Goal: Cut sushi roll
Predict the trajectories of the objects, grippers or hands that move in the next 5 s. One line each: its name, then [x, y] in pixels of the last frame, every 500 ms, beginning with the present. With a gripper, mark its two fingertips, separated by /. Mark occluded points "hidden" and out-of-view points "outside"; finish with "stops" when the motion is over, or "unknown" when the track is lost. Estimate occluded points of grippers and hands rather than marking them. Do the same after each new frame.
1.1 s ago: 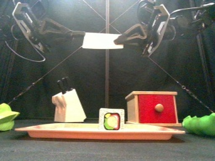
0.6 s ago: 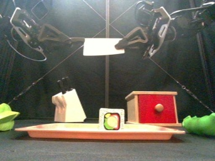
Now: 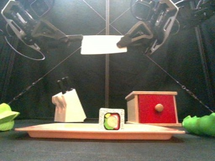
white cleaver with black handle: [100, 44] [100, 59] [100, 76] [100, 83] [100, 90] [99, 93] [99, 96] [98, 99] [98, 104] [98, 111] [98, 115]
left gripper: [68, 39]/[70, 42] [68, 52]/[70, 55] [66, 68]/[68, 71] [66, 75]/[68, 78] [65, 82]/[68, 85] [64, 84]/[67, 87] [64, 86]/[67, 89] [63, 89]/[66, 92] [62, 96]/[65, 97] [61, 104]/[64, 105] [60, 109]/[63, 110]
right gripper: [117, 45]/[119, 46] [120, 63]/[121, 63] [120, 81]/[121, 81] [120, 89]/[121, 89] [121, 97]/[122, 96] [120, 100]/[122, 99] [120, 103]/[121, 102] [120, 107]/[121, 106] [121, 112]/[122, 111] [124, 119]/[124, 117] [126, 122]/[126, 120]

